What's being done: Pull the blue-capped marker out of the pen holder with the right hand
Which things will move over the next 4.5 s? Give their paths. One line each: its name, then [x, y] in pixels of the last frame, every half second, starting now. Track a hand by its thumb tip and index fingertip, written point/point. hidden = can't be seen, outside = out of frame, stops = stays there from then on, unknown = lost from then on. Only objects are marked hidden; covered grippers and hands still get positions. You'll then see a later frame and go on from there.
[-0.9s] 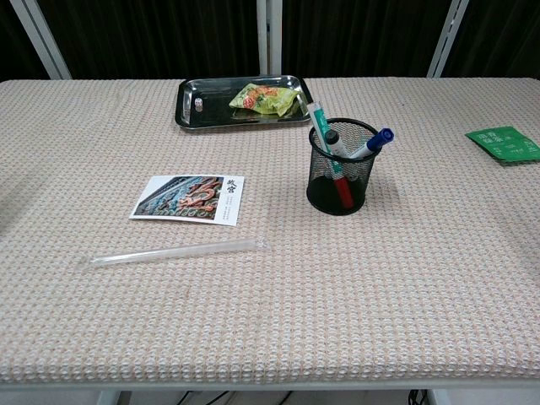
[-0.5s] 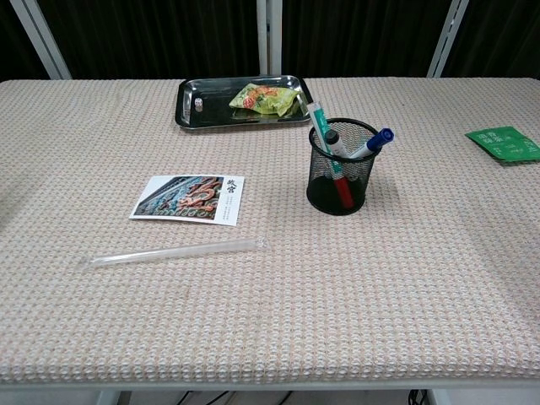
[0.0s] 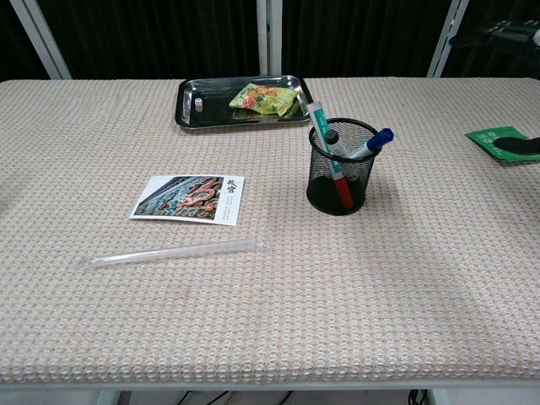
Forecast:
blue-capped marker: [360, 154] [360, 154] [360, 154] [360, 154] [360, 154] [361, 152] [371, 125] [446, 57] [464, 102] [445, 150]
right robot hand: [494, 143]/[451, 41] [418, 168]/[375, 99] [396, 161]/[367, 118] [387, 157]/[367, 129] [381, 157]/[368, 137] [377, 152]/[368, 138] [388, 124]/[380, 109] [474, 53]/[468, 32] [489, 98]/[483, 81] [471, 151]/[442, 75]

